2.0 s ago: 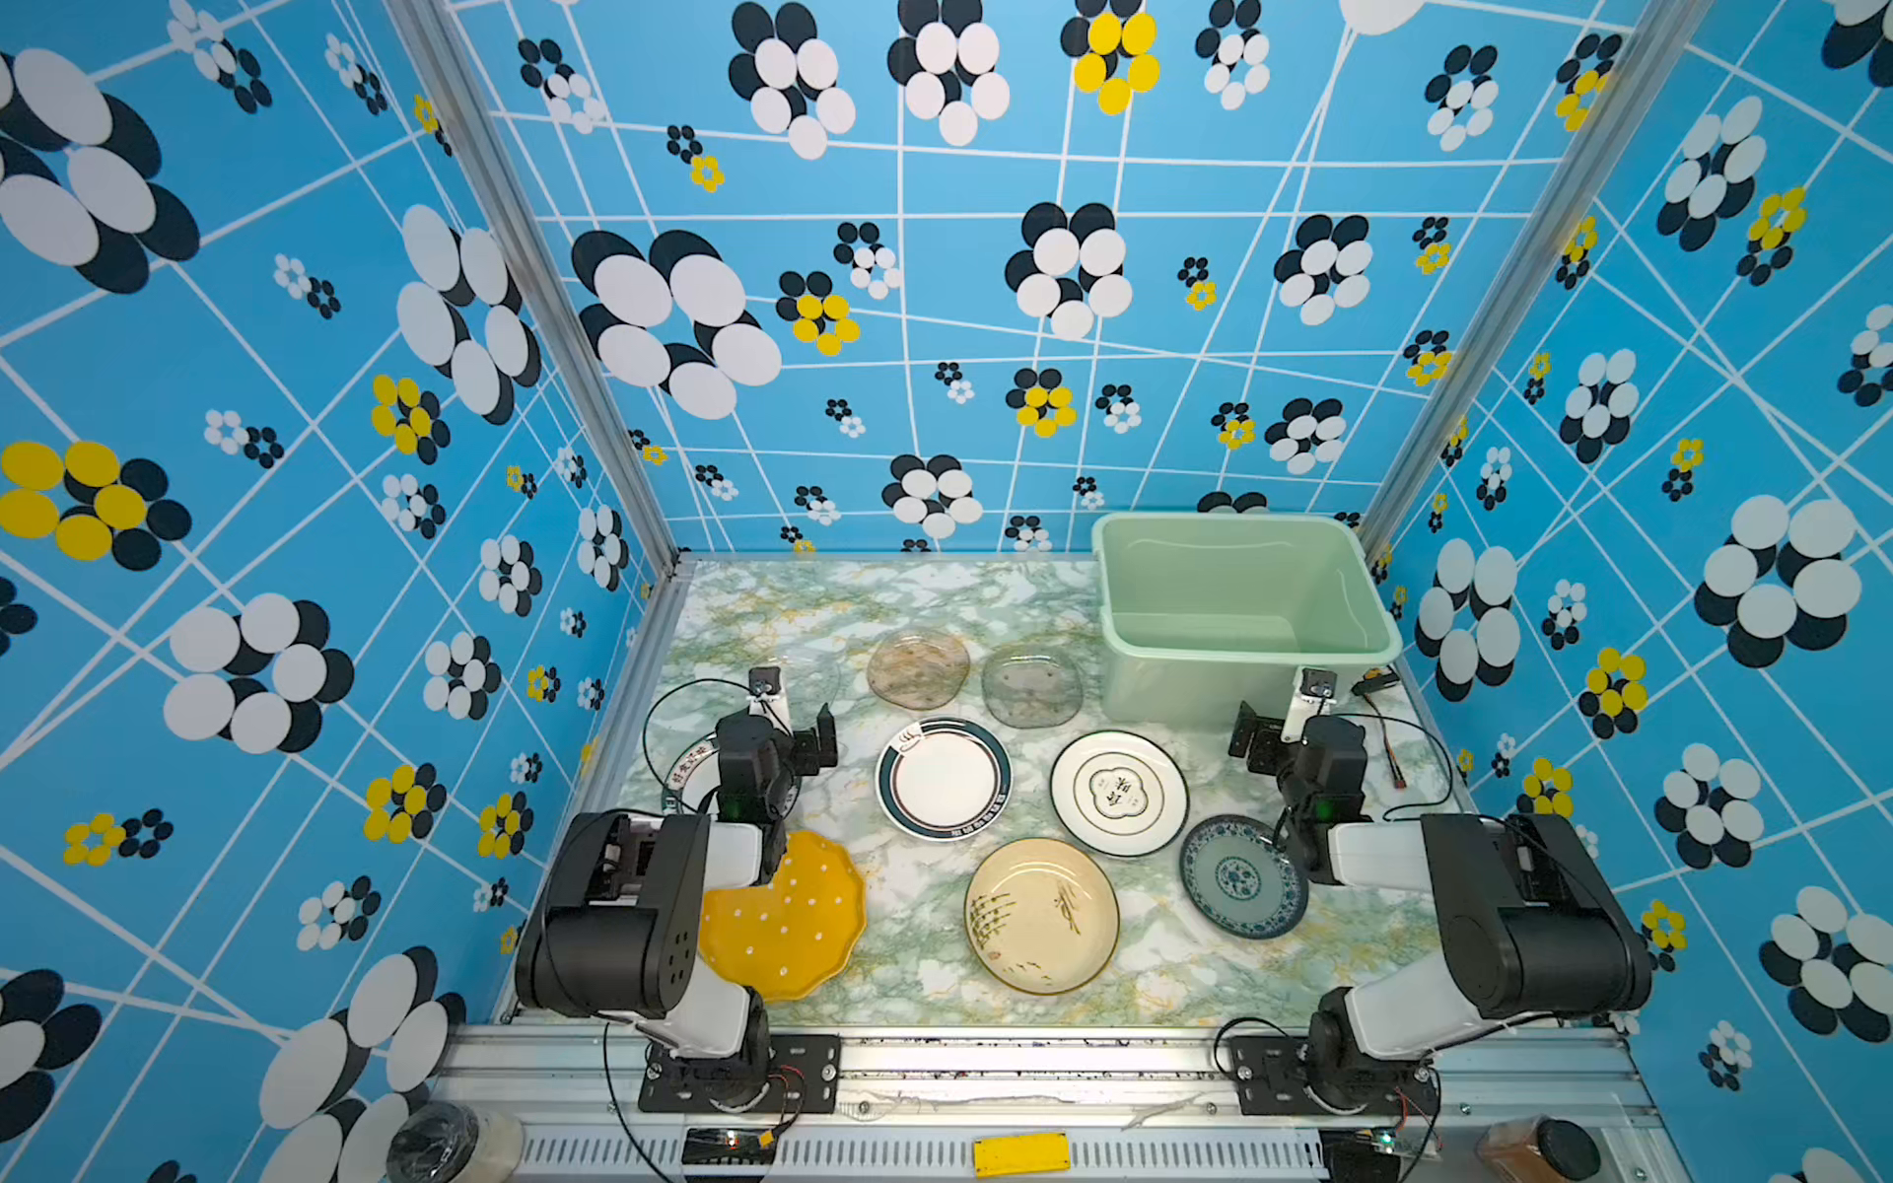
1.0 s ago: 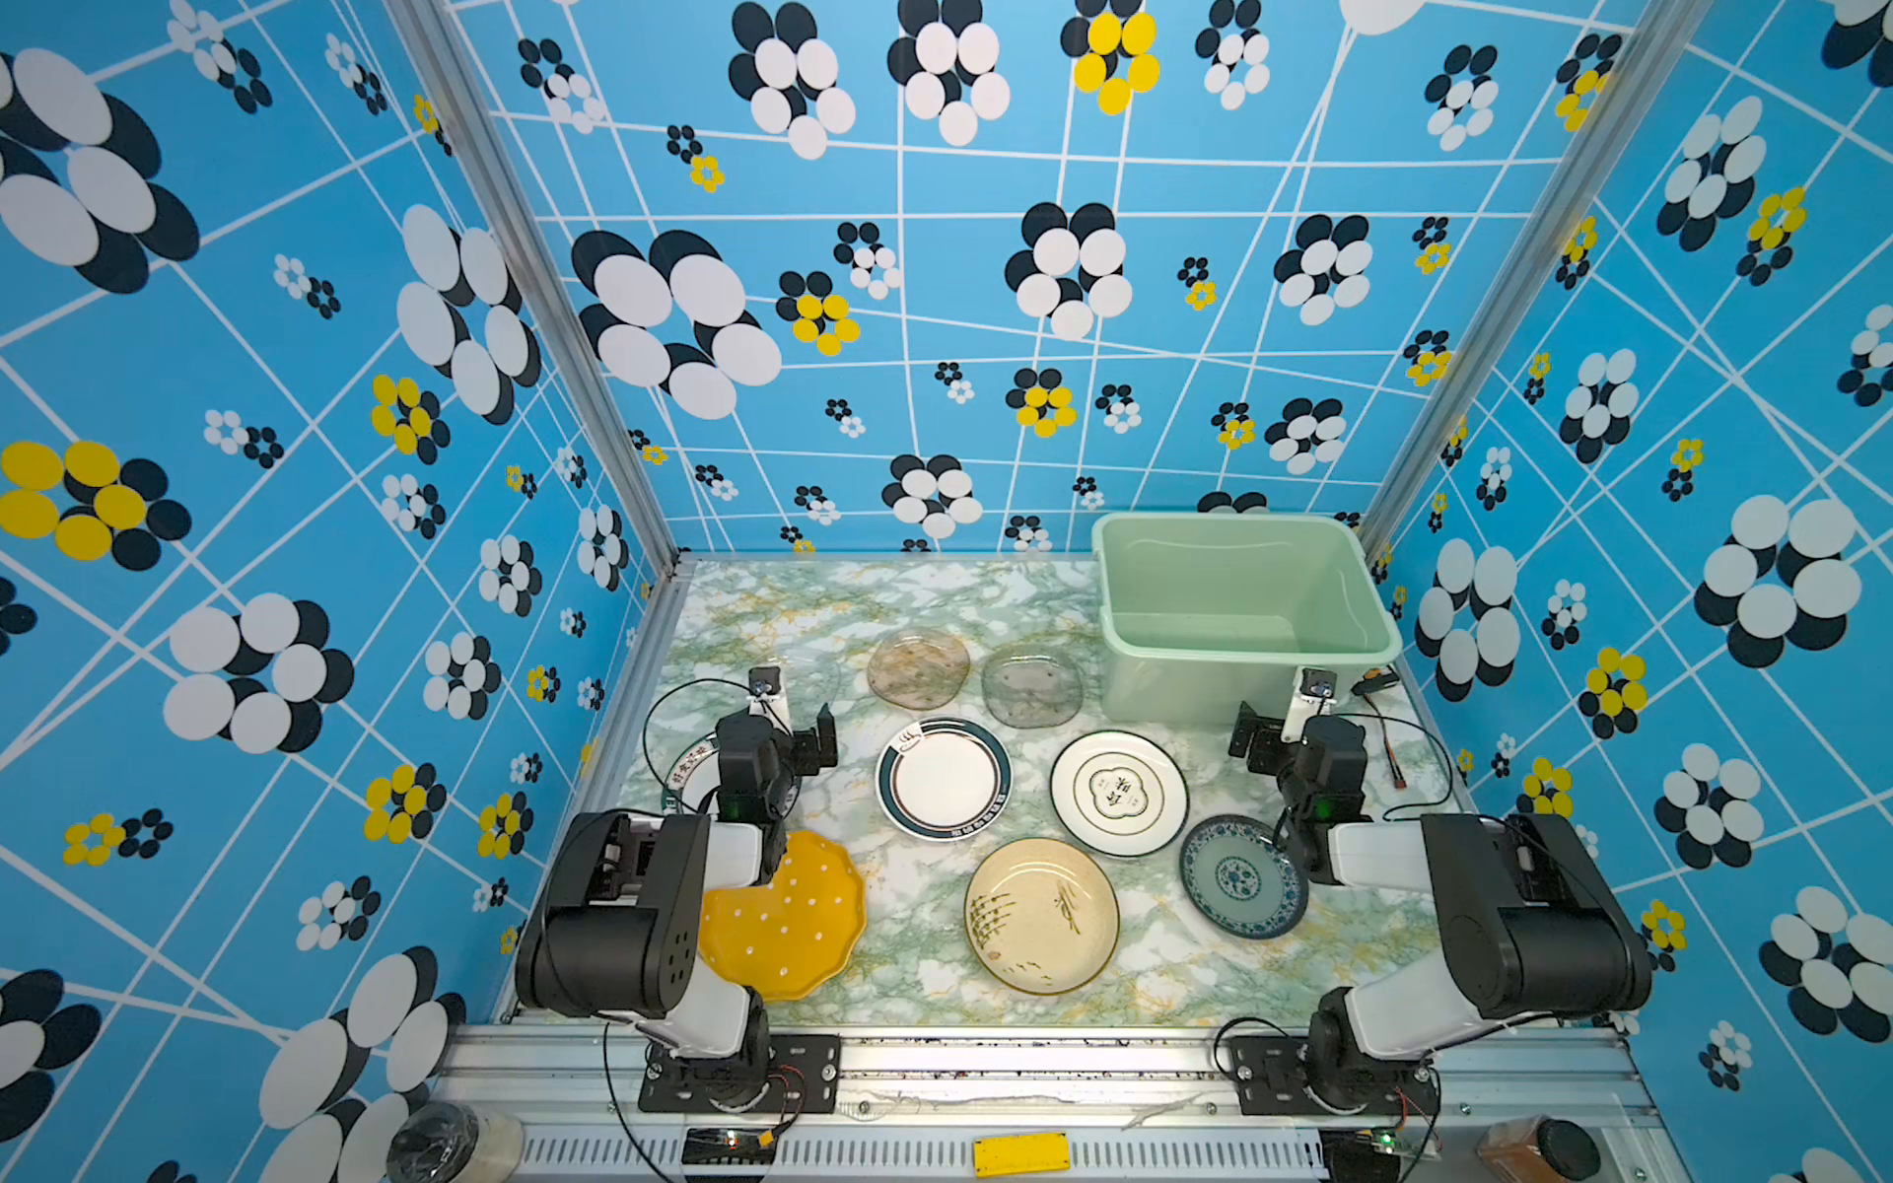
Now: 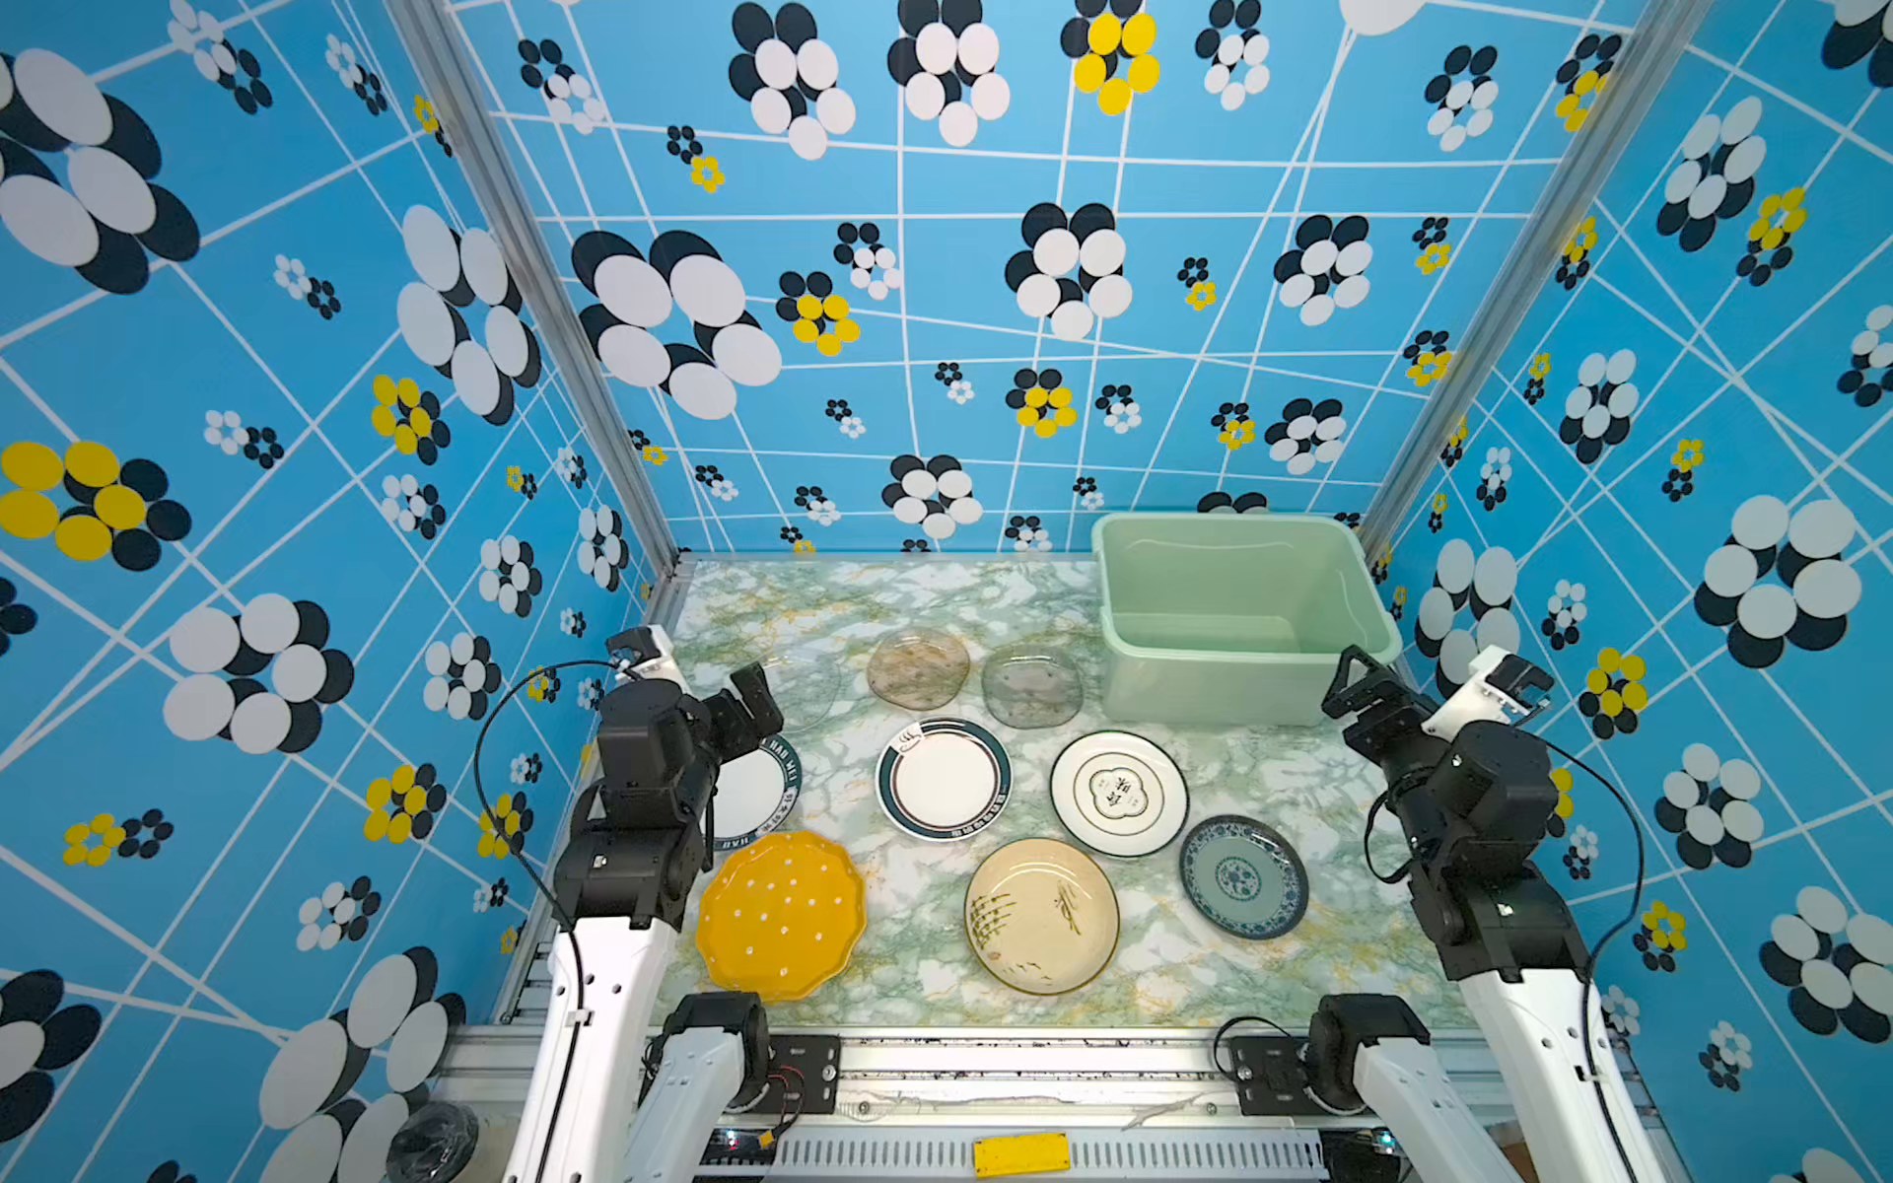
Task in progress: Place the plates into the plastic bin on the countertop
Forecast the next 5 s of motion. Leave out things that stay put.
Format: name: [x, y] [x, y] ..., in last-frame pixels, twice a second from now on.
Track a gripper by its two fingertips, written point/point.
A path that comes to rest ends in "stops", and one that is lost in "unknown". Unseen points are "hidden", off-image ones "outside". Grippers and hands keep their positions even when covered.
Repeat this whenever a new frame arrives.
yellow dotted plate: [781, 911] [781, 911] [781, 911] [781, 911] [781, 911] [784, 916] [834, 897] [843, 877] [846, 848] [829, 824] [831, 795]
robot's left gripper: [679, 699]/[760, 668] [701, 872]/[775, 812] [697, 926]/[770, 861] [697, 924]/[770, 859] [705, 920]/[777, 855] [711, 916]/[781, 851] [735, 898]/[800, 834] [746, 902]/[807, 839] [744, 904]/[802, 843] [765, 874]/[810, 827] [787, 836]/[813, 809]
robot's right gripper: [1348, 649]/[1413, 696] [1091, 720]/[1148, 732] [857, 842]/[910, 826] [829, 869]/[867, 854] [846, 872]/[865, 865] [846, 870]/[849, 868] [897, 858]/[900, 857] [909, 844]/[912, 843] [911, 820]/[914, 820] [895, 801]/[898, 801] [903, 779]/[905, 779]

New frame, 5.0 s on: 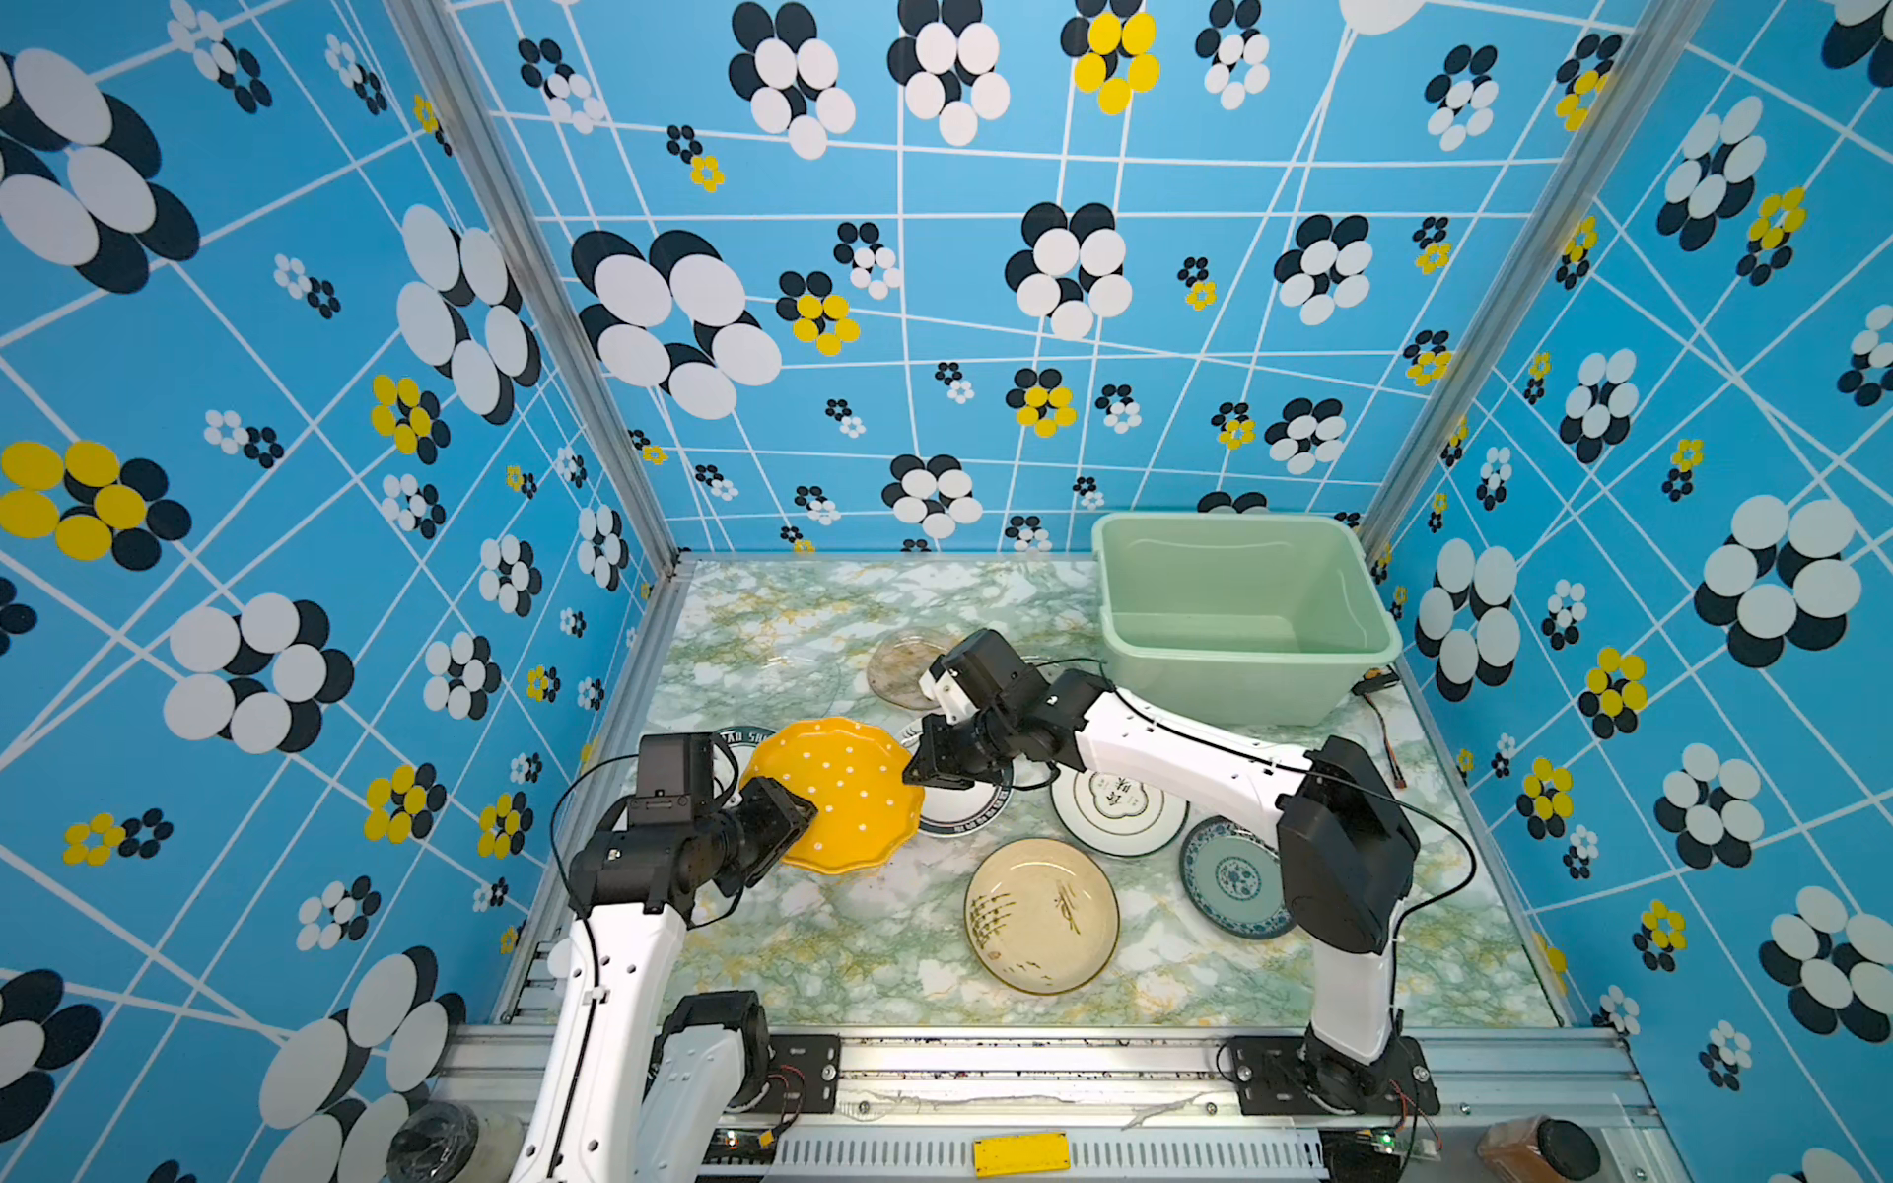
yellow dotted plate: [831, 793] [847, 777] [859, 772] [892, 760] [994, 736] [1057, 718] [1082, 702] [1106, 672] [1147, 632] [1199, 591] [1197, 594]
robot's left gripper: [788, 834]/[813, 807] [805, 802]/[815, 787] [813, 794]/[820, 782] [838, 781]/[845, 769] [947, 737]/[955, 728] [1017, 721]/[1024, 713] [1039, 701]/[1045, 692] [1023, 709]/[1055, 672] [934, 680]/[980, 642] [938, 654]/[994, 629] [940, 657]/[996, 632]
robot's right gripper: [903, 777]/[906, 778] [918, 771]/[920, 772] [909, 764]/[934, 771] [962, 688]/[996, 703] [1115, 679]/[1148, 702] [1119, 716]/[1137, 736] [1133, 688]/[1137, 698] [1139, 683]/[1145, 694] [1236, 569]/[1243, 582] [1257, 563]/[1267, 574] [1235, 584]/[1246, 593]

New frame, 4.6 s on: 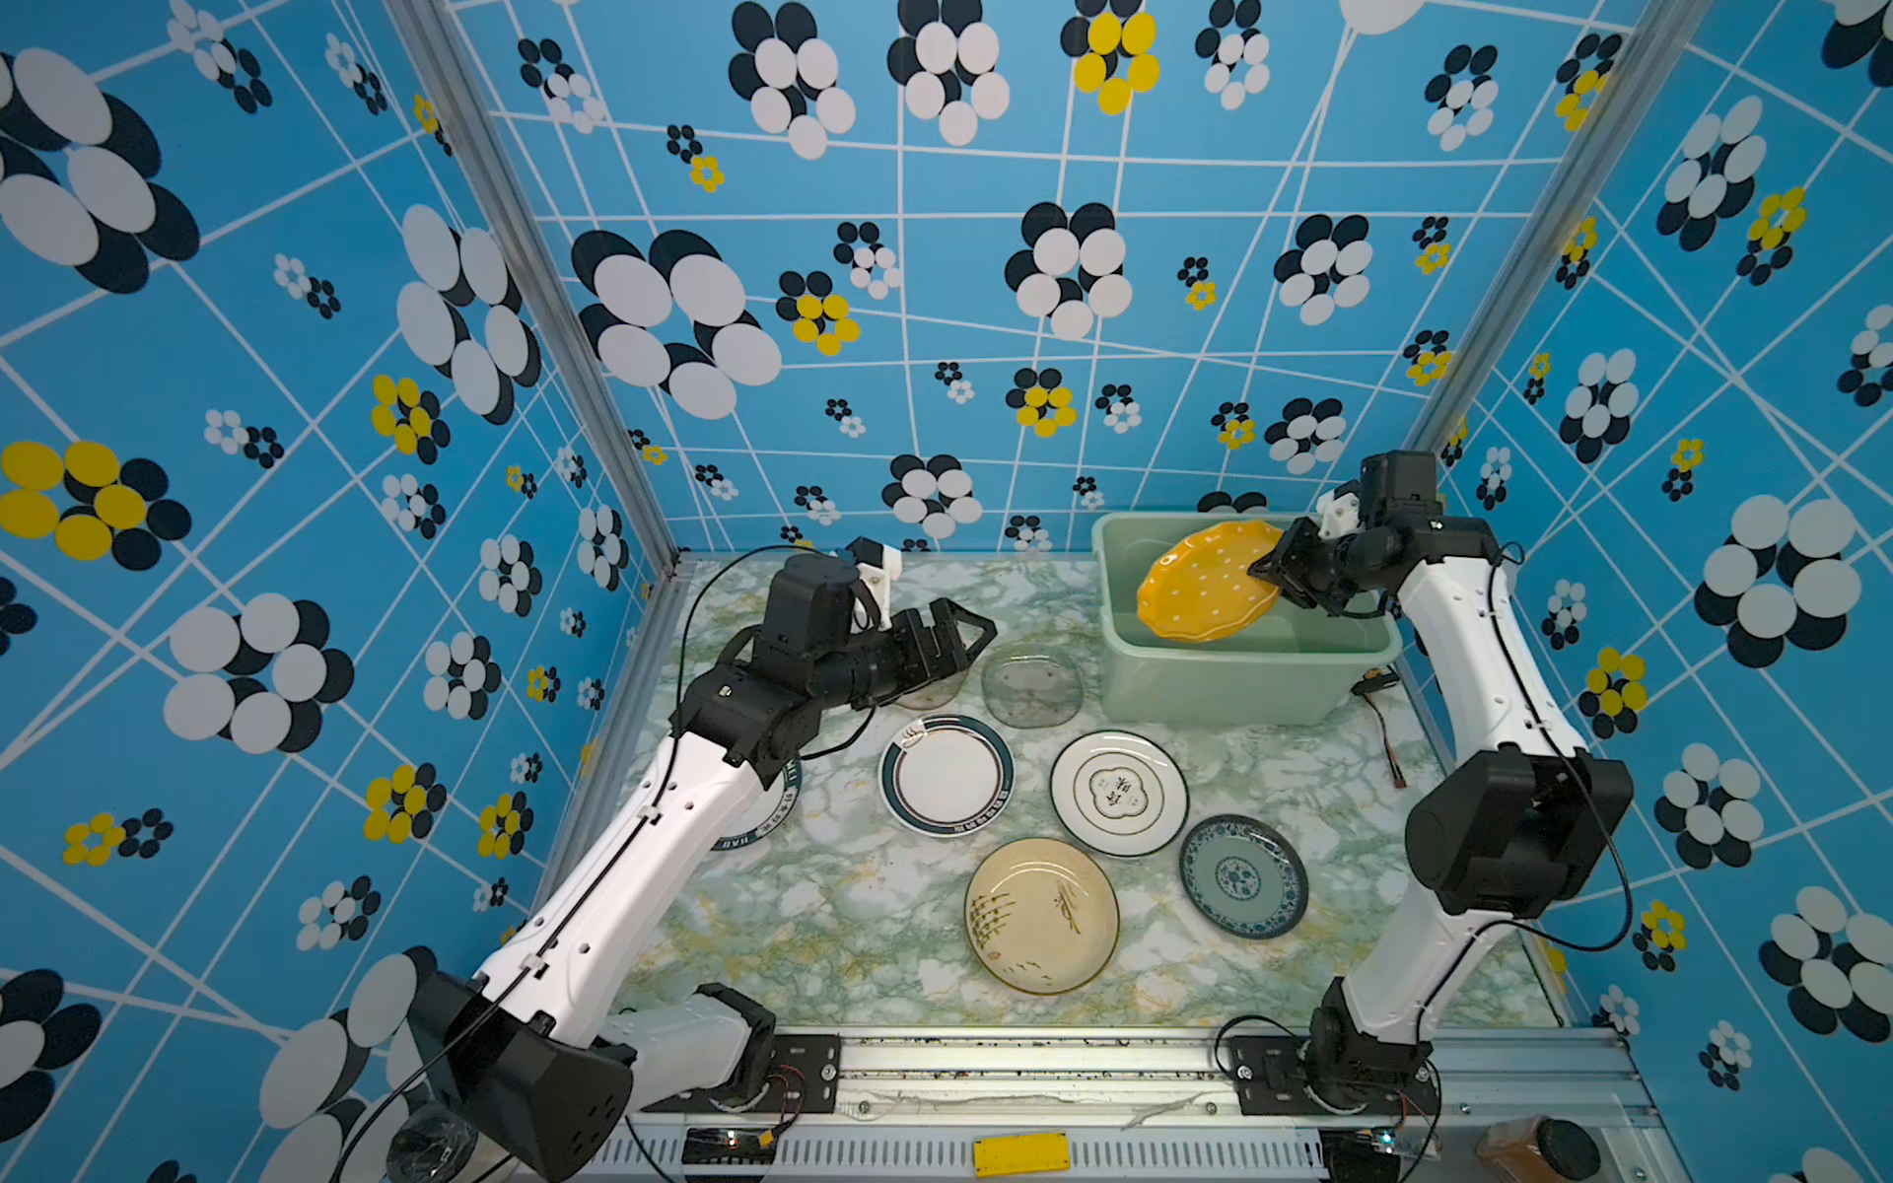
yellow dotted plate: [1210, 583] [1194, 597] [1177, 612] [1170, 617] [1162, 622] stops
robot's left gripper: [938, 654]/[994, 629] [941, 660]/[997, 633] [945, 663]/[1001, 635] [946, 662]/[1002, 634] [946, 665]/[1003, 636] [943, 664]/[1000, 635] [921, 672]/[983, 646] [852, 756]/[925, 730] [852, 810]/[916, 770] [957, 783]/[1022, 756] [1012, 798]/[1075, 777]
robot's right gripper: [1252, 568]/[1263, 578] [1228, 586]/[1239, 595] [1201, 601]/[1211, 608] [1185, 609]/[1195, 615] [1183, 623]/[1201, 634] [1192, 638]/[1232, 656] [1215, 576]/[1268, 595] [1186, 580]/[1237, 600] [1145, 743]/[1191, 763] [1174, 774]/[1213, 799] [1169, 781]/[1205, 805]

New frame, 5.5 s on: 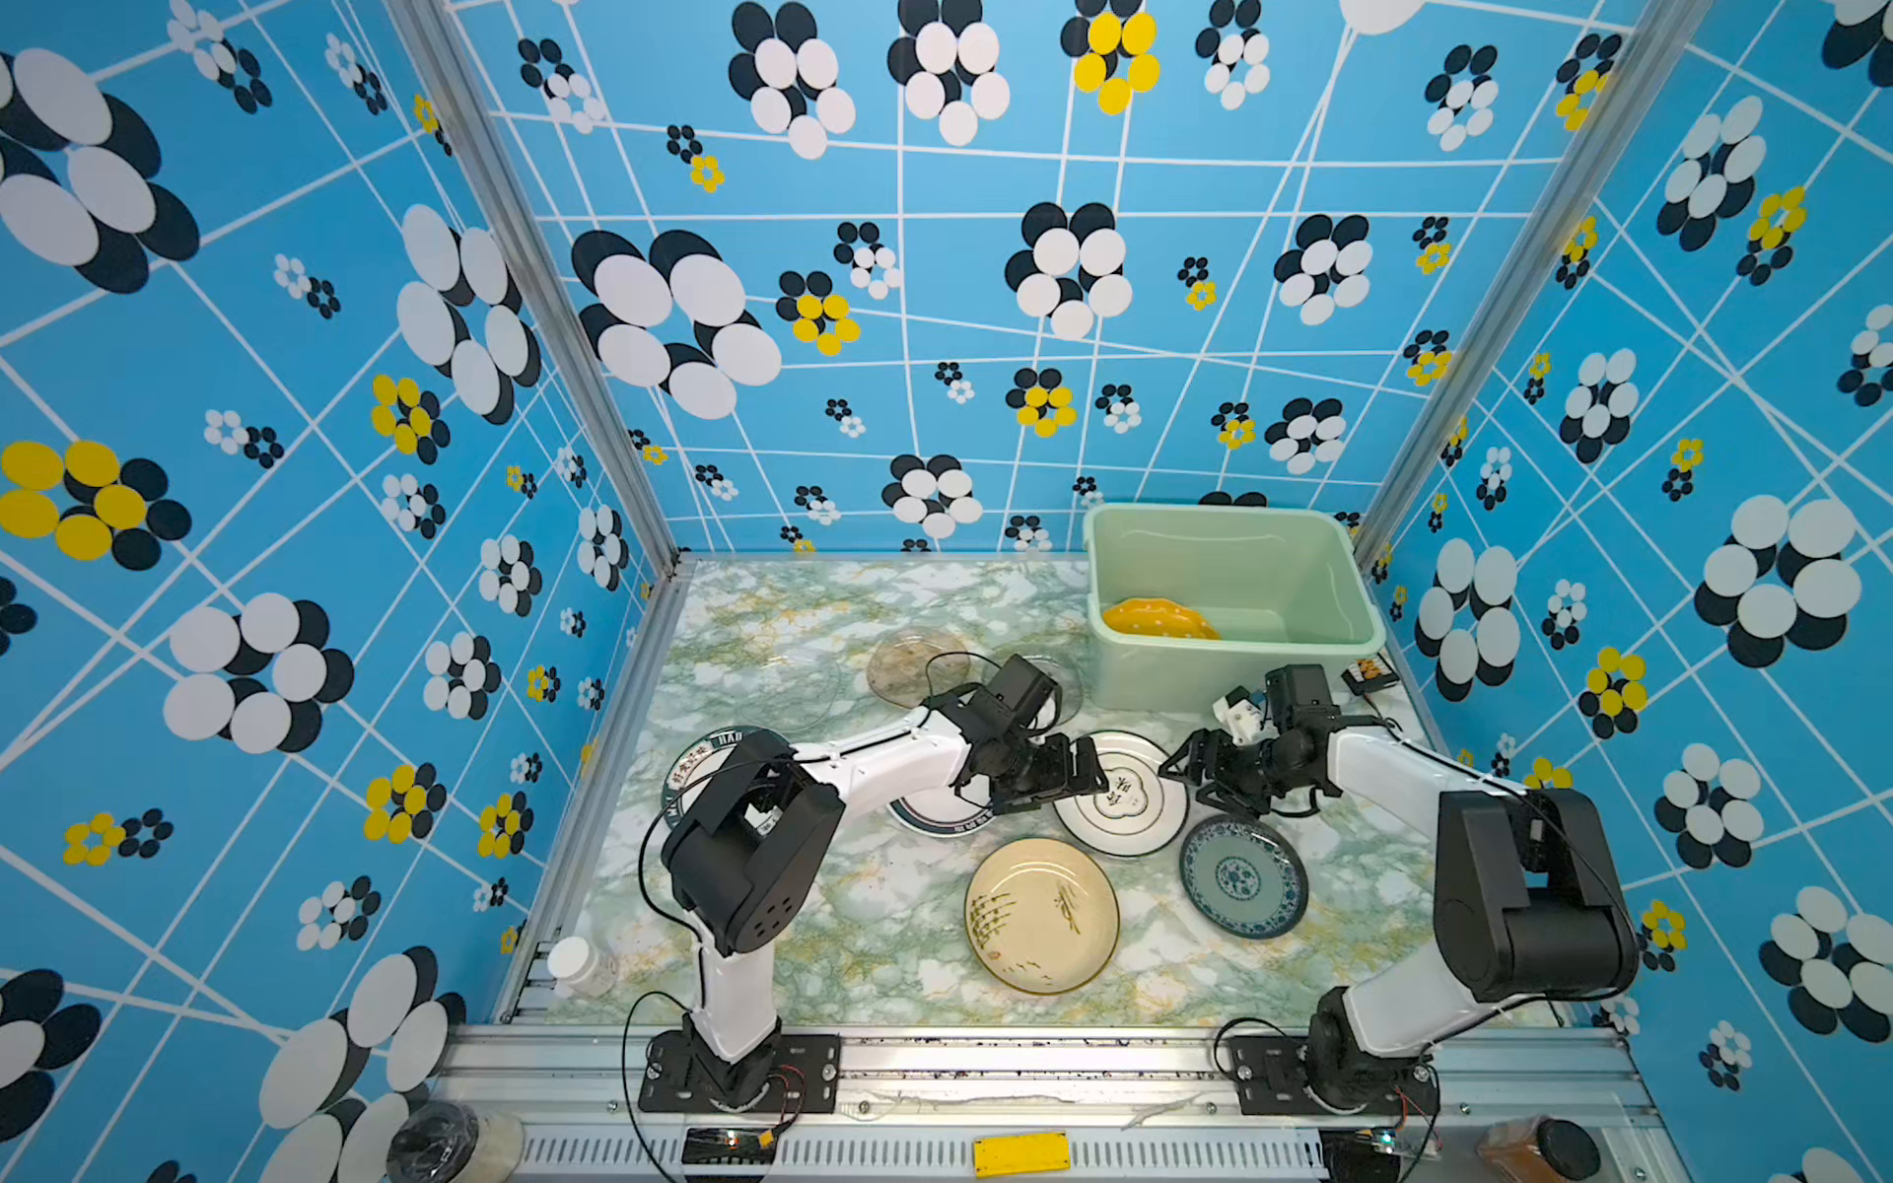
white plate with black emblem: [1118, 793] [1118, 793] [1118, 791] [1120, 785] [1125, 779] [1129, 776] [1149, 781] [1181, 720] [1211, 615] [1201, 546] [1186, 572]
robot's left gripper: [1042, 799]/[1104, 783] [1042, 799]/[1104, 784] [1048, 798]/[1111, 784] [1054, 794]/[1116, 778] [1064, 796]/[1124, 780] [1070, 797]/[1130, 782] [1075, 801]/[1136, 786] [1061, 767]/[1126, 760] [991, 666]/[1067, 704] [985, 688]/[1054, 738] [1010, 683]/[1075, 735]
robot's right gripper: [1161, 773]/[1196, 796] [1158, 772]/[1192, 795] [1153, 774]/[1185, 797] [1156, 774]/[1180, 793] [1159, 762]/[1178, 777] [1161, 767]/[1169, 775] [1175, 785]/[1178, 788] [1220, 754]/[1224, 756] [1254, 608]/[1257, 611] [1236, 536]/[1240, 538] [1218, 563]/[1222, 564]

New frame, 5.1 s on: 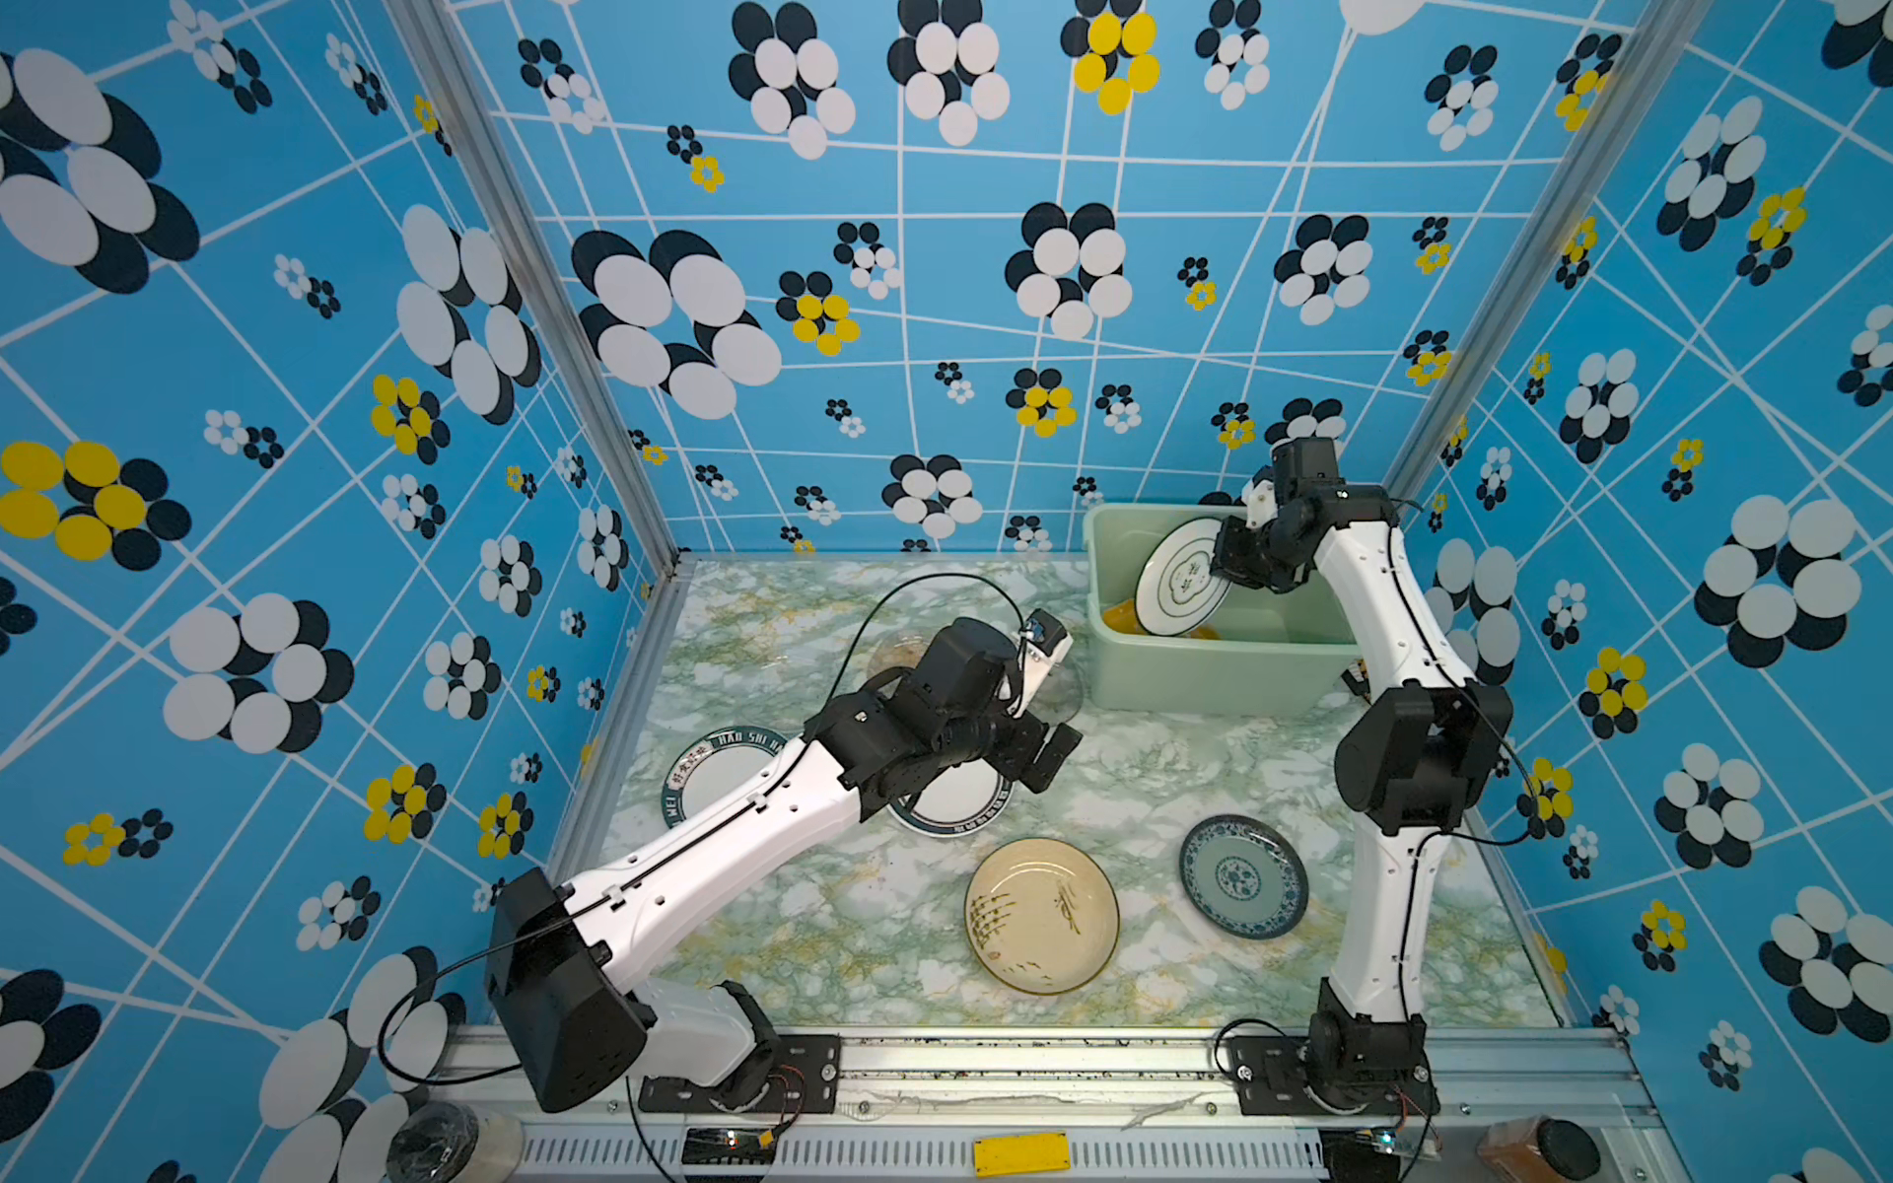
white plate with black emblem: [1183, 577] [1180, 589] [1176, 601] [1172, 610] [1162, 620] stops
robot's left gripper: [1015, 685]/[1079, 737] [1028, 680]/[1092, 730] [1032, 685]/[1095, 734] [1032, 689]/[1095, 738] [1034, 694]/[1095, 742] [1036, 692]/[1097, 739] [1033, 691]/[1096, 737] [1028, 676]/[1094, 721] [985, 640]/[1060, 682] [837, 669]/[917, 662] [846, 776]/[905, 739]
robot's right gripper: [1214, 570]/[1218, 571] [1199, 597]/[1203, 598] [1203, 605]/[1207, 607] [1201, 613]/[1210, 616] [1194, 625]/[1210, 631] [1183, 627]/[1217, 640] [1171, 635]/[1213, 649] [1186, 614]/[1236, 626] [1202, 592]/[1257, 603] [1139, 549]/[1197, 555] [1014, 721]/[1060, 739]

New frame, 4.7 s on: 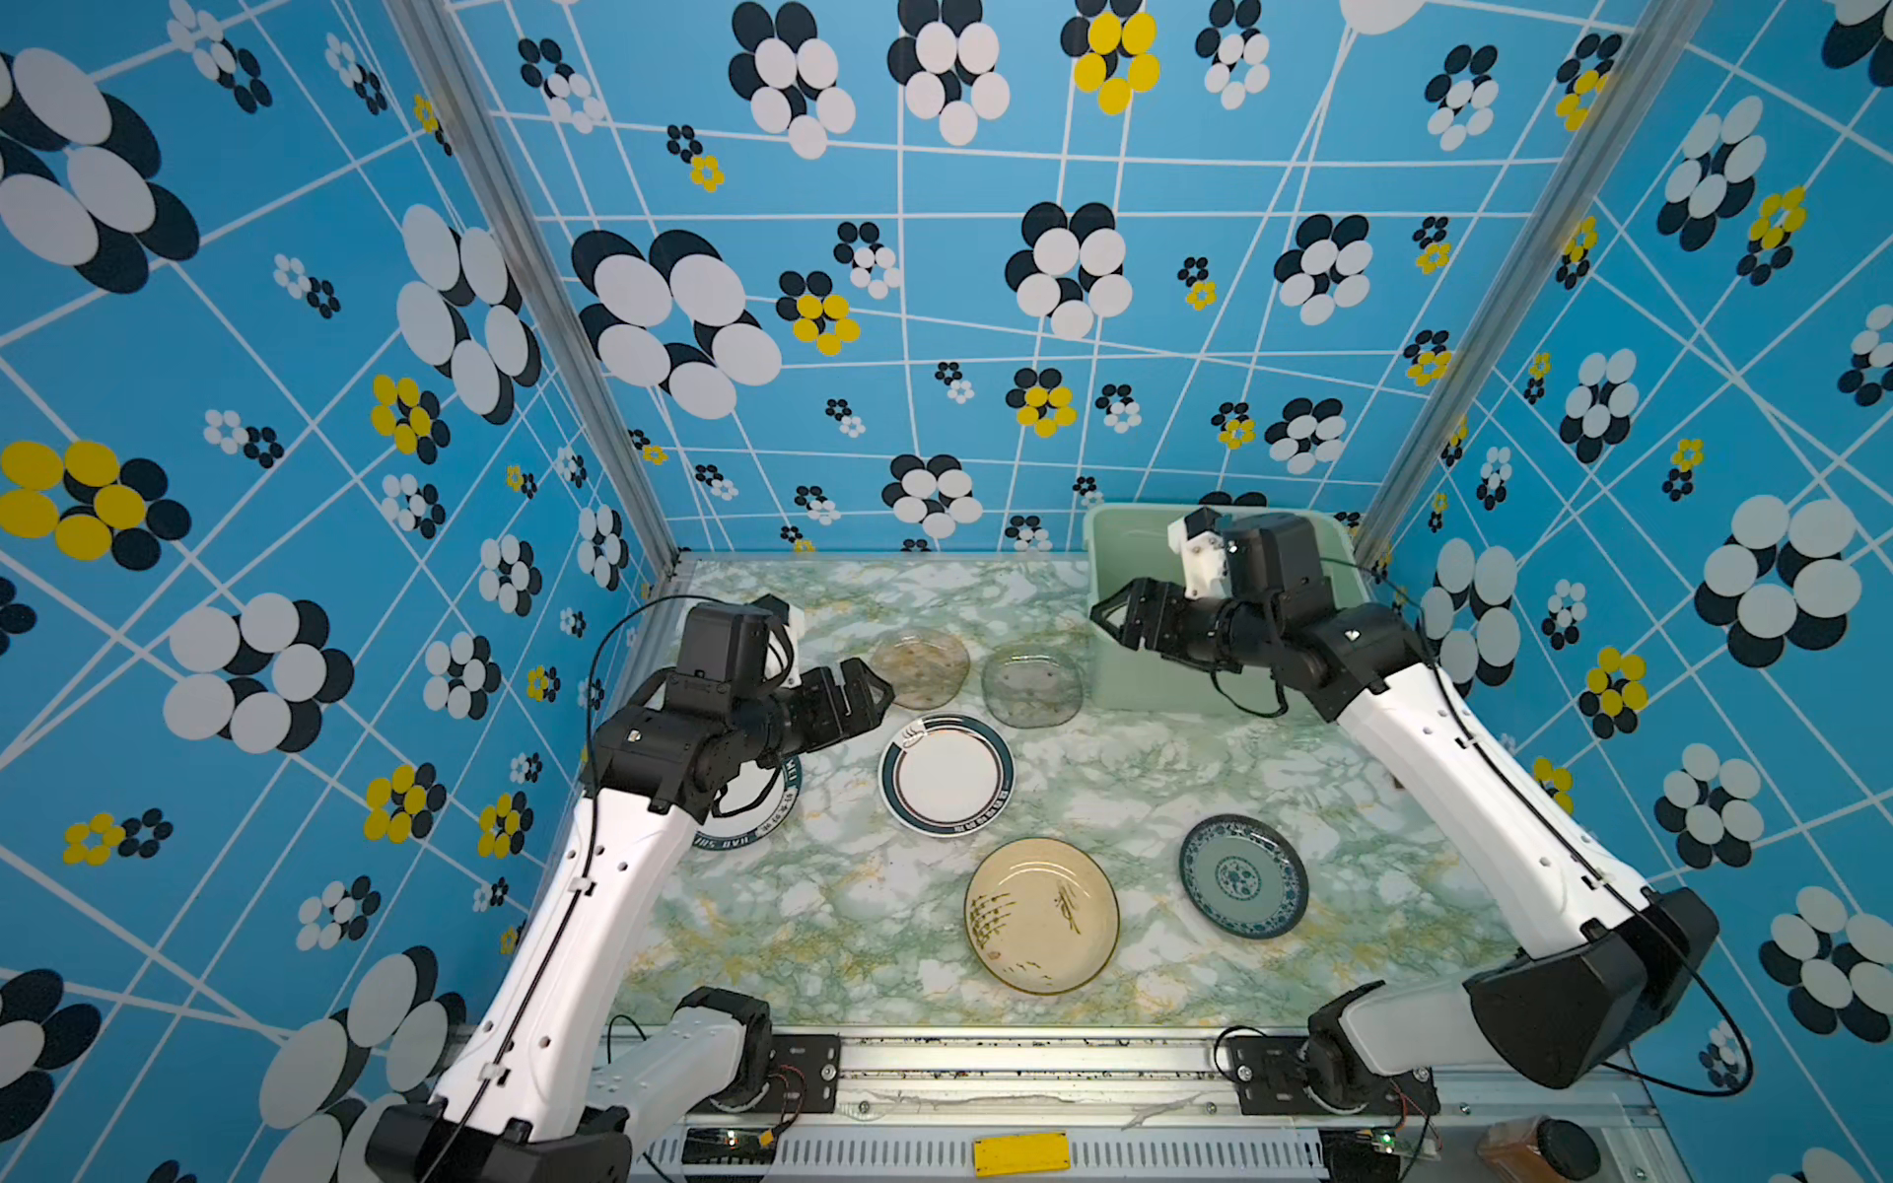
white plate with green and red rim: [946, 775] [946, 775] [946, 775] [944, 775] [941, 775] [938, 772] [935, 760] [956, 737] [982, 713] [1157, 594] [1225, 554]
robot's left gripper: [825, 719]/[893, 692] [849, 770]/[910, 737] [855, 768]/[914, 744] [858, 770]/[916, 748] [862, 763]/[919, 745] [873, 769]/[926, 751] [875, 773]/[926, 754] [872, 782]/[924, 763] [860, 766]/[914, 748] [864, 709]/[922, 705] [962, 653]/[1026, 675]
robot's right gripper: [1093, 613]/[1141, 629] [1008, 742]/[1052, 762] [988, 766]/[1027, 788] [971, 768]/[1010, 789] [963, 774]/[1001, 795] [956, 778]/[991, 797] [948, 773]/[972, 786] [954, 767]/[961, 770] [1008, 732]/[1013, 733] [1189, 615]/[1193, 618] [1252, 570]/[1256, 573]

